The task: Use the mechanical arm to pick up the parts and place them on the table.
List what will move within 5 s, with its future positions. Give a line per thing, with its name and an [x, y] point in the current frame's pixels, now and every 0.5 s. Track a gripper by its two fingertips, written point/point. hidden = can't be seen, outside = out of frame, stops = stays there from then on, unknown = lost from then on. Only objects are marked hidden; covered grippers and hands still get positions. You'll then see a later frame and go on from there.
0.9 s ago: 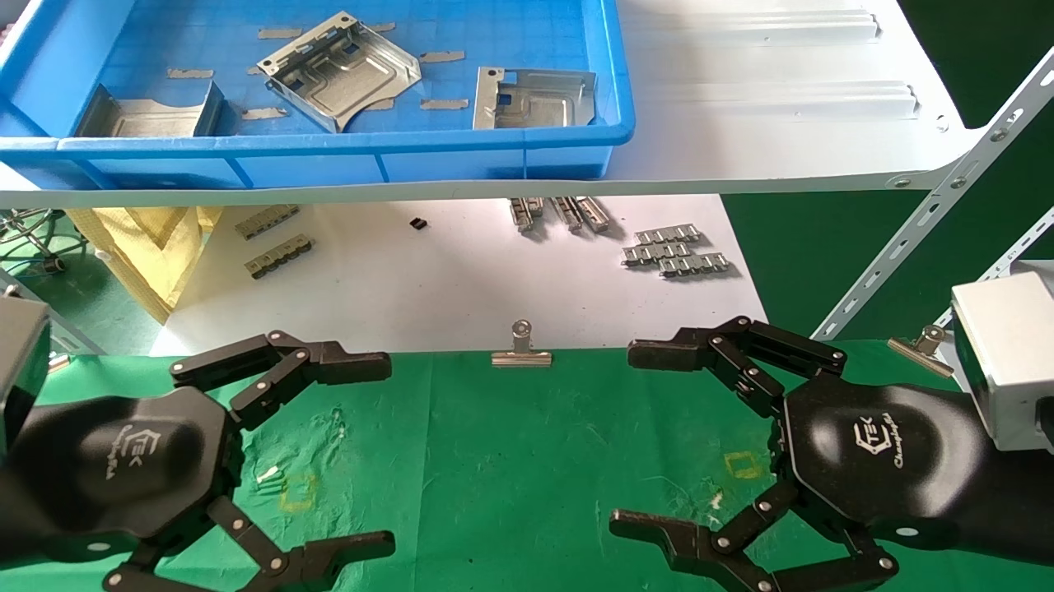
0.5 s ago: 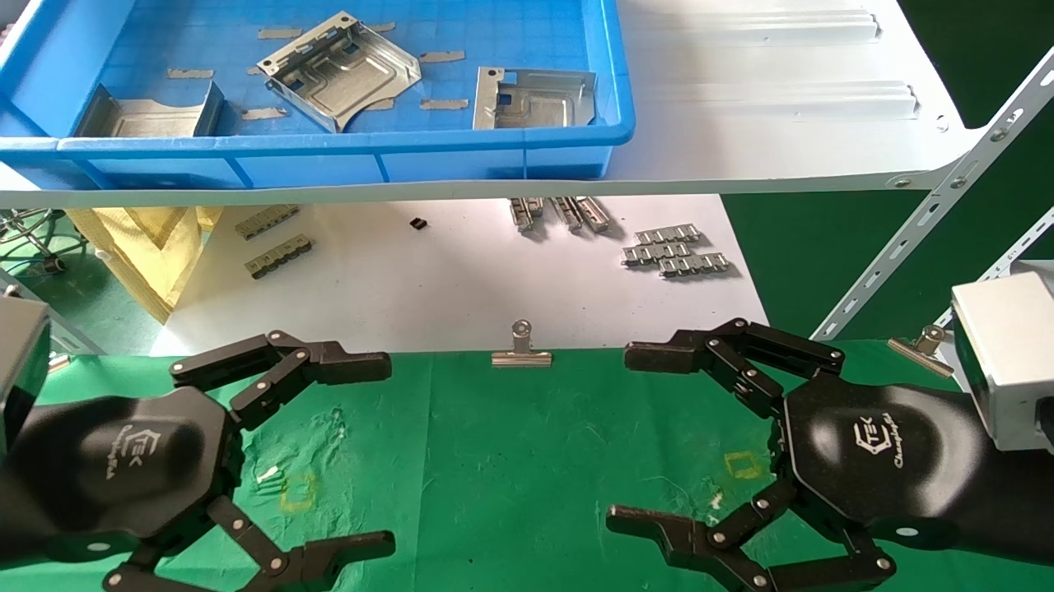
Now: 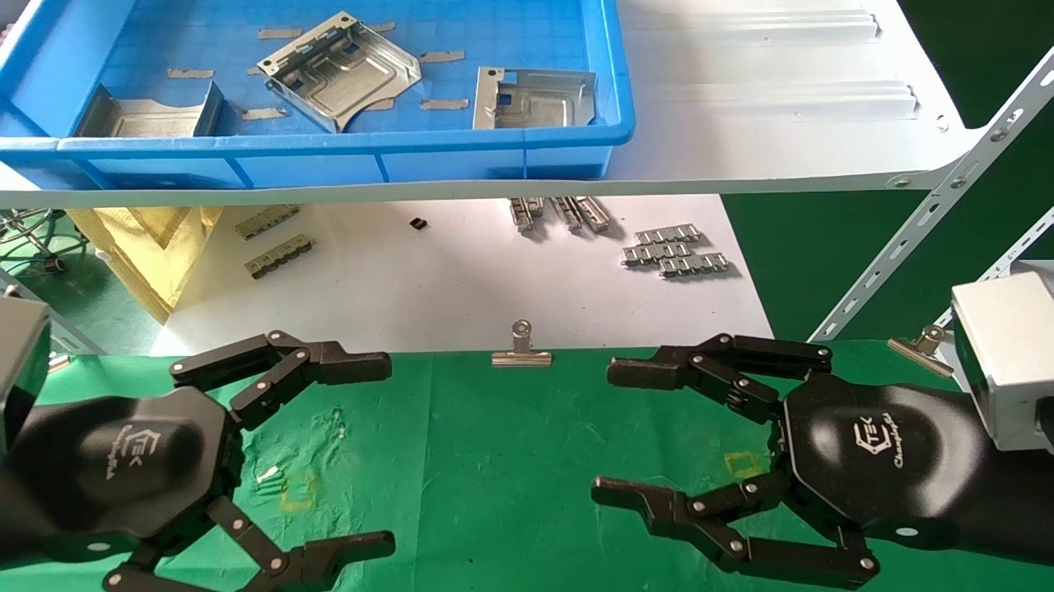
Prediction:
square silver metal bracket: [341, 72] [341, 72] [341, 72] [341, 72] [341, 72] [341, 72] [341, 72] [347, 47] [365, 41] [339, 248] [292, 448]
robot's left gripper: [396, 540]/[393, 390] [396, 540]/[393, 390] [395, 366]/[374, 246] [381, 58]/outside [358, 33]/outside [347, 65]/[297, 23] [334, 69]/[303, 41] [325, 40]/[313, 30] outside [343, 155]/[340, 138] [300, 388]/[300, 375]
robot's right gripper: [691, 481]/[690, 370] [676, 447]/[676, 395] [672, 426]/[672, 413] [672, 423]/[672, 416] [672, 423]/[672, 416] [672, 423]/[672, 416] [672, 423]/[672, 416] [672, 423]/[672, 416] [672, 423]/[672, 416] [672, 427]/[672, 412] [677, 449]/[677, 393]

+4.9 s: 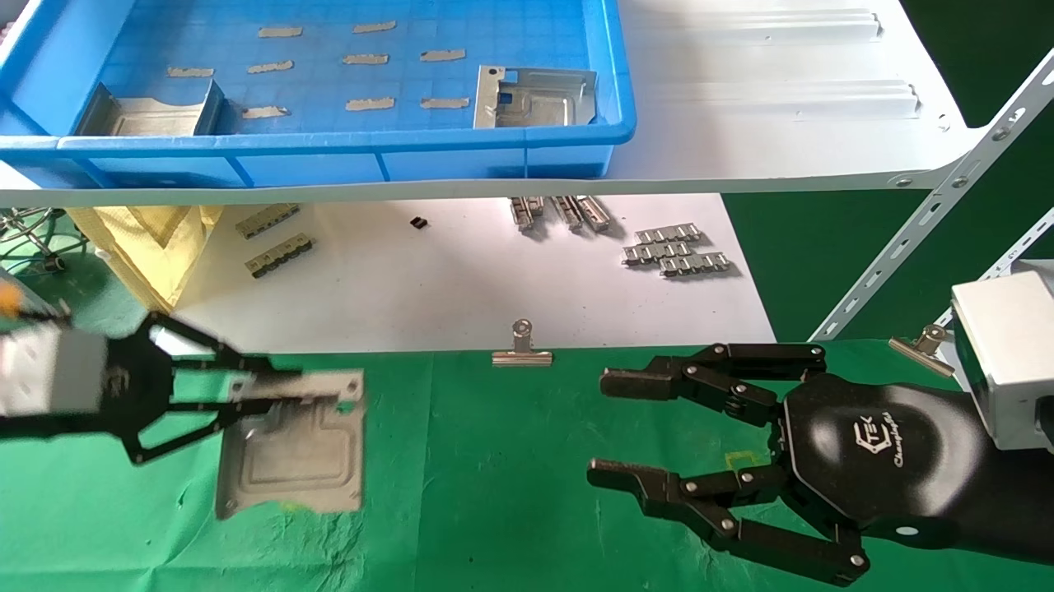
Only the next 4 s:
square silver metal bracket: [292, 444] [296, 466] [298, 479] stops
robot's left gripper: [309, 358]/[309, 344] [291, 429]/[292, 418] [303, 408]/[302, 388] [309, 371]/[294, 329] [317, 389]/[297, 320] [343, 401]/[323, 318] [365, 425]/[350, 327] [384, 477]/[375, 355] [397, 550]/[395, 396]
robot's right gripper: [675, 443]/[675, 398] [688, 477]/[688, 373] [702, 498]/[699, 361] stops

